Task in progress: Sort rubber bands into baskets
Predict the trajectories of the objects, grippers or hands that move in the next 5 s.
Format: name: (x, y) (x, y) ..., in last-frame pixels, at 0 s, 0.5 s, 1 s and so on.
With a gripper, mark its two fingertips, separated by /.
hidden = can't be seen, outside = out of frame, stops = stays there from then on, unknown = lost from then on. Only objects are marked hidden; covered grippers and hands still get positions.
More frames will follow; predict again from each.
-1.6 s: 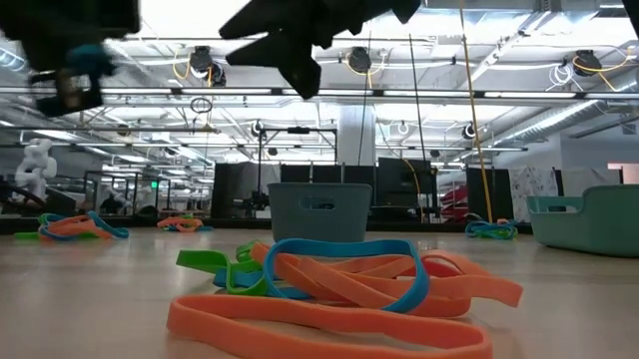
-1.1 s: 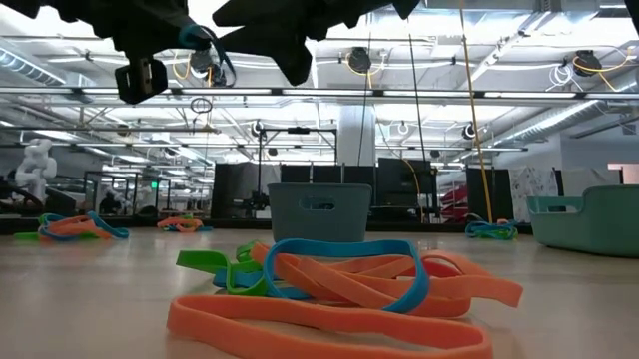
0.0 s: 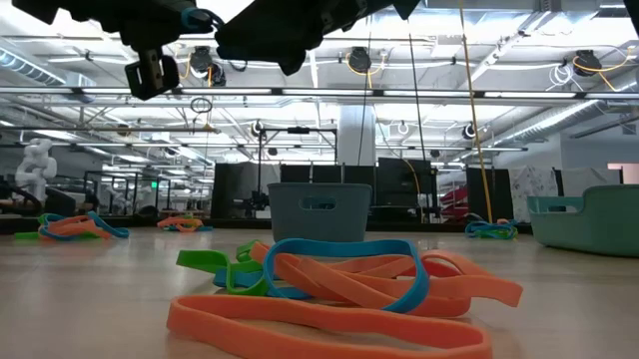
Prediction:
blue rubber band: (215, 39) (220, 43) (226, 47) (281, 100) (301, 153) (316, 200) (318, 204) hidden hidden hidden hidden
robot's left gripper: (211, 27)/(211, 27) (215, 32)/(215, 30) (204, 71)/(203, 44) (150, 111)/(151, 94) (149, 120)/(153, 105) (148, 120)/(152, 105) (148, 120)/(151, 106) (153, 115)/(156, 100) (165, 104)/(169, 88) (169, 101)/(173, 84) (176, 92)/(180, 75)
robot's right gripper: (220, 44)/(221, 56) (220, 51)/(220, 53) (225, 58)/(225, 58) (296, 132)/(296, 132) (310, 165)/(310, 166) (324, 196)/(325, 197) (322, 176)/(327, 180) (359, 106)/(362, 113) (442, 155)/(446, 157) (473, 212)/(483, 212) (469, 223)/(483, 223)

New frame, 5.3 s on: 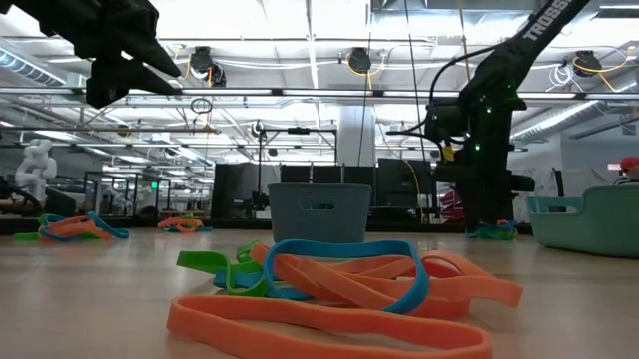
blue rubber band: (490, 228) (488, 227) (478, 192) (479, 230) (478, 231) (477, 232) (477, 232) (475, 231) (408, 181) (344, 153) hidden
green rubber band: (492, 232) (489, 231) (472, 198) (475, 232) (475, 233) (475, 233) (474, 234) (473, 234) (478, 234) stops
robot's left gripper: (176, 93)/(180, 75) (176, 93)/(180, 76) (177, 96)/(181, 79) (176, 96)/(181, 79) (176, 96)/(180, 79) (176, 96)/(180, 79) (176, 96)/(180, 78) (176, 96)/(180, 78) (176, 96)/(180, 78) (184, 95)/(186, 83) (169, 120)/(173, 113)
robot's right gripper: (473, 233)/(487, 233) (472, 230)/(472, 230) (466, 193)/(466, 193) (481, 209)/(486, 209) (464, 209)/(474, 210) (482, 229)/(493, 228) (481, 232)/(489, 232) (485, 228)/(486, 228) (421, 175)/(421, 175) (350, 125)/(350, 125) (320, 163)/(320, 163)

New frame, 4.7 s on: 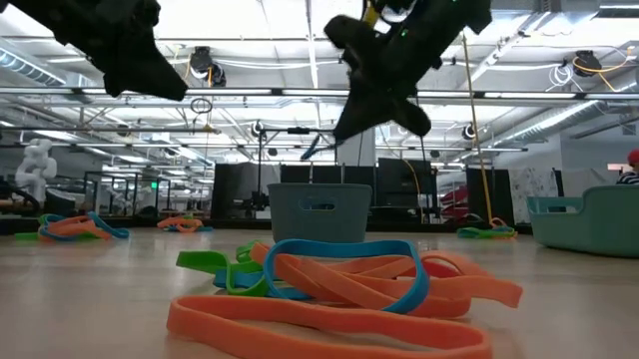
blue rubber band: hidden hidden hidden hidden hidden hidden hidden hidden hidden (178, 51) (206, 67)
robot's left gripper: (184, 100)/(187, 92) (161, 128)/(166, 120) (125, 160)/(129, 151) (119, 164)/(115, 150) (79, 178)/(66, 163) outside outside outside outside (178, 65)/(178, 65) (213, 73)/(213, 73)
robot's right gripper: (336, 144)/(336, 144) (320, 171)/(324, 173) (317, 162)/(333, 173) (311, 147)/(326, 162) (291, 90)/(296, 113) (294, 93)/(297, 113) (295, 96)/(296, 114) (295, 96)/(296, 115) (288, 98)/(291, 115) (239, 48)/(243, 68) (236, 61)/(244, 80)

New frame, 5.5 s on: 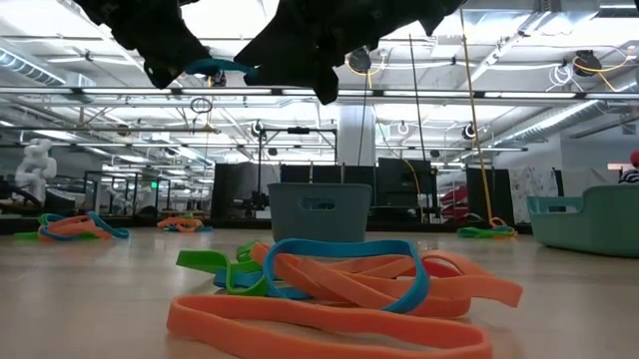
blue rubber band: (221, 70) (244, 86) (279, 128) (314, 171) (319, 202) hidden hidden hidden hidden hidden hidden
blue rubber band: (195, 228) (195, 228) (195, 228) (195, 228) (195, 228) (195, 228) (195, 228) (195, 228) (194, 228) (194, 228) (196, 207)
robot's left gripper: (217, 71)/(217, 71) (215, 81)/(212, 72) (184, 98)/(184, 85) (186, 116)/(194, 107) (182, 122)/(191, 113) (185, 167)/(194, 162) (202, 202)/(211, 202) (206, 215)/(214, 215) (201, 226)/(209, 226) (200, 233)/(206, 233) (218, 209)/(218, 209)
robot's right gripper: (238, 67)/(246, 82) (249, 87)/(249, 87) (328, 161)/(328, 161) (330, 189)/(331, 189) (326, 187)/(334, 191) (326, 167)/(335, 177) (327, 123)/(334, 134) (336, 127)/(344, 138) (338, 129)/(346, 139) (337, 126)/(345, 137) (338, 122)/(346, 133)

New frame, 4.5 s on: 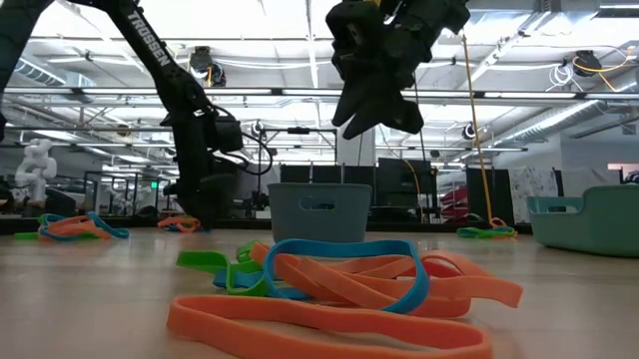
blue rubber band: (194, 228) (196, 207) (199, 186) (191, 167) (216, 122) (230, 91) (245, 61) (255, 68) (274, 95) (306, 150) hidden
robot's left gripper: (200, 233)/(206, 233) (218, 209)/(218, 209) (215, 172)/(215, 172) (198, 180)/(198, 180) (231, 99)/(231, 99) (261, 44)/(261, 44) (262, 45)/(262, 45) (262, 44)/(262, 44) (265, 51)/(259, 30) (227, 127)/(225, 109) (227, 137)/(225, 123)
robot's right gripper: (337, 126)/(345, 137) (338, 122)/(346, 133) (334, 118)/(342, 130) (317, 105)/(325, 117) (283, 71)/(288, 84) (267, 44)/(271, 55) (264, 29)/(267, 43) (262, 37)/(265, 48) (269, 55)/(269, 55) (317, 129)/(317, 129) (316, 159)/(319, 162)

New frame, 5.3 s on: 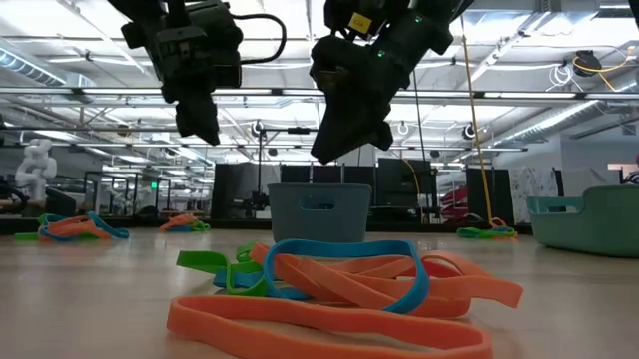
grey-blue plastic basket: (319, 212) (319, 212) (319, 212) (319, 212) (319, 212) (319, 212) (319, 212) (321, 212) (328, 212) (334, 211) (338, 211)
robot's left gripper: (213, 145)/(212, 132) (194, 147)/(193, 133) (177, 150)/(176, 133) (190, 133)/(193, 117) (199, 129)/(203, 113) (194, 133)/(198, 118) (102, 182)/(105, 177) (85, 221)/(83, 224) (86, 225)/(86, 226) (127, 164)/(127, 164) (118, 188)/(119, 188)
robot's right gripper: (315, 156)/(321, 162) (316, 141)/(324, 151) (314, 151)/(321, 160) (310, 189)/(317, 196) (306, 214)/(313, 217) (295, 203)/(301, 205) (266, 192)/(272, 197) (262, 193)/(268, 198) (266, 195)/(273, 201) (262, 194)/(269, 200) (263, 191)/(270, 198)

